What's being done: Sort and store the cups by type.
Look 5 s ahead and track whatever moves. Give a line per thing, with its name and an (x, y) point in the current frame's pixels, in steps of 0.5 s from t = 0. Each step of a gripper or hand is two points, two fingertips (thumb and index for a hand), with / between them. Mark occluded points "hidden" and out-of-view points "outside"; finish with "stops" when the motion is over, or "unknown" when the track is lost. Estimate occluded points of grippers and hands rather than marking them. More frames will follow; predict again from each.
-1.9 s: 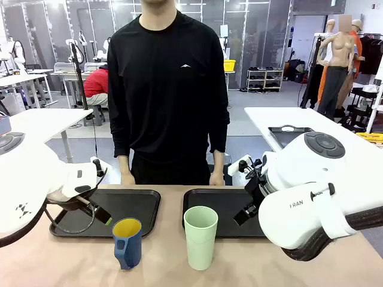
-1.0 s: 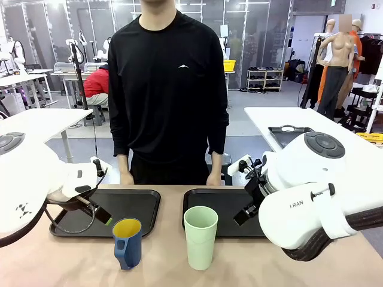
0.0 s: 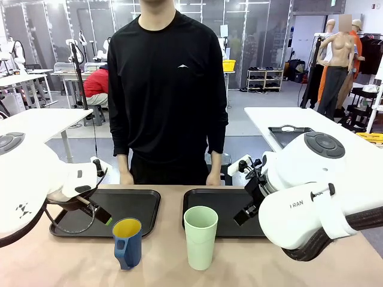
hand on the left: (132, 187)/(127, 195) (133, 187)/(128, 195) (133, 187)/(129, 195) (133, 187)/(128, 195) (132, 187)/(127, 195) (132, 187)/(127, 195) (132, 187)/(127, 195) (131, 187)/(126, 195) (130, 186)/(125, 194) (125, 185)/(120, 193) (117, 185)/(113, 193)
hand on the right: (207, 187)/(212, 195) (208, 187)/(212, 195) (208, 187)/(213, 195) (207, 187)/(212, 195) (207, 187)/(211, 195) (206, 187)/(211, 195) (205, 187)/(210, 195) (203, 187)/(208, 195) (194, 129)/(203, 123) (186, 116)/(199, 115) (182, 162)/(197, 183)
robot's left gripper: (108, 221)/(90, 208) (107, 219)/(89, 205) (108, 184)/(87, 169) (113, 172)/(91, 155) (91, 167)/(68, 154) (58, 185)/(32, 178) (53, 201)/(28, 196) stops
robot's right gripper: (258, 206)/(238, 221) (259, 204)/(239, 219) (275, 163)/(250, 181) (277, 144)/(251, 165) (300, 143)/(273, 161) (335, 167)/(308, 181) (337, 186)/(311, 198) stops

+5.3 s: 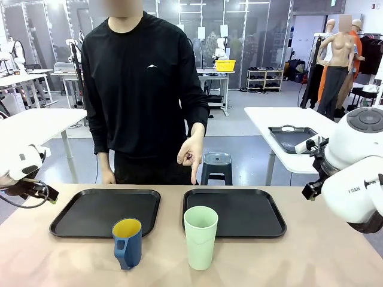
hand on the left: (115, 185)/(111, 193) (126, 187)/(121, 194) (128, 187)/(124, 195) (131, 187)/(126, 195) (131, 187)/(127, 195) (129, 187)/(124, 195) stops
hand on the right: (179, 163)/(193, 184) (183, 167)/(195, 190) (185, 167)/(197, 190) (187, 166)/(199, 190) (186, 165)/(198, 189) (182, 167)/(194, 191) stops
robot's right gripper: (338, 186)/(312, 198) (338, 186)/(312, 198) (323, 182)/(306, 200) (309, 180)/(312, 206) (312, 180)/(319, 206) (314, 198)/(323, 223) (309, 213)/(319, 238) (276, 213)/(282, 239) (254, 220)/(260, 247) (249, 220)/(256, 246) (249, 221)/(256, 247)

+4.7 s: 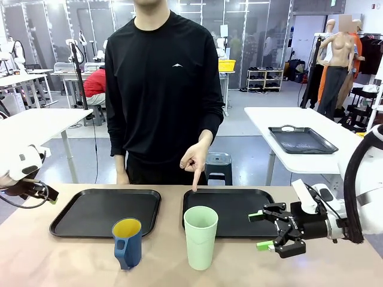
light green cup: (200, 237) (200, 237) (200, 237) (200, 237) (196, 235) (194, 236) (194, 239) (194, 240) (194, 241) (195, 237) (196, 228)
hand on the right: (182, 167)/(194, 191) (181, 168)/(194, 192) (180, 168)/(192, 192) (179, 168)/(191, 192) (178, 167)/(190, 192) (178, 168)/(190, 192) (178, 169)/(191, 193) (178, 169)/(191, 194) (179, 169)/(192, 194) (184, 173)/(196, 194) (194, 178)/(202, 193)
robot's right gripper: (249, 220)/(256, 246) (248, 221)/(255, 247) (227, 225)/(234, 248) (212, 224)/(218, 245) (203, 223)/(208, 243) (195, 227)/(201, 247) (191, 232)/(198, 252) (187, 236)/(194, 257) (186, 242)/(193, 259) (186, 245)/(190, 257) (185, 225)/(193, 244)

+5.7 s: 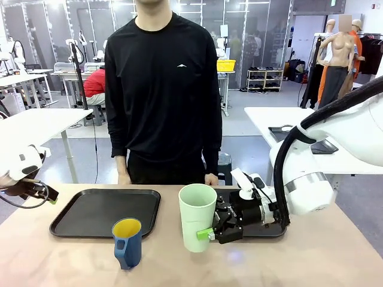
light green cup: (197, 216) (197, 218) (197, 218) (197, 218) (197, 218) (197, 218) (196, 217) (185, 207) (159, 188) (136, 180) (123, 184)
hand on the left: (130, 188)/(126, 196) (130, 187)/(125, 195) (129, 186)/(125, 194) (129, 181)/(124, 189) (124, 172)/(115, 187) (122, 168)/(112, 186) (127, 168)/(117, 186) (133, 166)/(123, 184) stops
hand on the right: (206, 186)/(211, 191) (205, 186)/(210, 191) (205, 186)/(210, 191) (202, 185)/(207, 190) (199, 183)/(204, 186) (198, 181)/(203, 184) (203, 183)/(207, 186) (208, 184)/(213, 188) stops
robot's right gripper: (189, 216)/(196, 235) (188, 216)/(196, 236) (188, 216)/(196, 236) (188, 216)/(196, 236) (188, 216)/(196, 236) (188, 216)/(196, 236) (188, 216)/(196, 236) (180, 209)/(185, 226) (159, 187)/(162, 201) (130, 180)/(131, 191) (114, 184)/(112, 195)

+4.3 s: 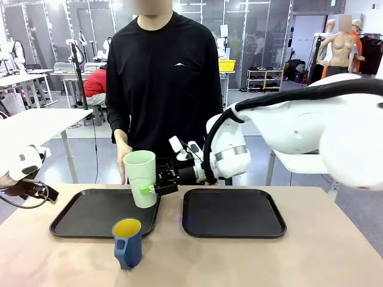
light green cup: (142, 178) (128, 182) (115, 186) (111, 191) (111, 194) stops
hand on the left: (132, 166)/(123, 184) (132, 167)/(123, 185) (132, 168)/(123, 185) (132, 168)/(123, 186) (133, 169)/(123, 186) (131, 173)/(124, 187) (129, 180)/(125, 189) stops
robot's right gripper: (141, 180)/(143, 191) (118, 183)/(117, 195) (113, 186)/(109, 197) (111, 192)/(106, 203) (113, 196)/(108, 207) (115, 196)/(110, 209) (119, 194)/(115, 207) (129, 193)/(124, 206) (142, 191)/(138, 203) stops

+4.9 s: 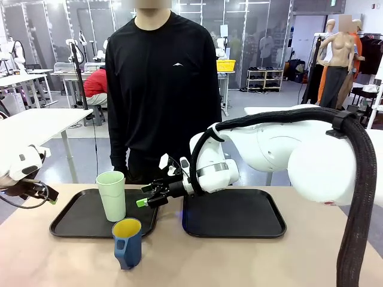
hand on the left: (127, 179)/(123, 189) (127, 179)/(123, 189) (127, 179)/(123, 189) (113, 84)/(108, 76) (128, 110)/(118, 119) (139, 160)/(127, 188) (138, 163)/(127, 192) (140, 165)/(128, 194) (142, 168)/(129, 196) stops
hand on the right: (206, 184)/(211, 188) (207, 184)/(212, 188) (207, 184)/(212, 188) (207, 184)/(212, 187) (206, 183)/(211, 185) (202, 180)/(207, 182) (197, 179)/(202, 181) (199, 181)/(204, 183) (205, 183)/(210, 185) stops
robot's left gripper: (54, 202)/(29, 196) (54, 202)/(29, 196) (54, 202)/(29, 196) (54, 202)/(29, 196) (54, 202)/(29, 196) (54, 202)/(29, 196) (54, 202)/(29, 196) (54, 202)/(29, 196) (54, 204)/(31, 196) (37, 231)/(32, 211) (14, 247)/(23, 223)
robot's right gripper: (142, 191)/(138, 204) (142, 191)/(138, 204) (170, 185)/(165, 201) (218, 198)/(214, 218) (249, 205)/(244, 226) (258, 209)/(253, 229) stops

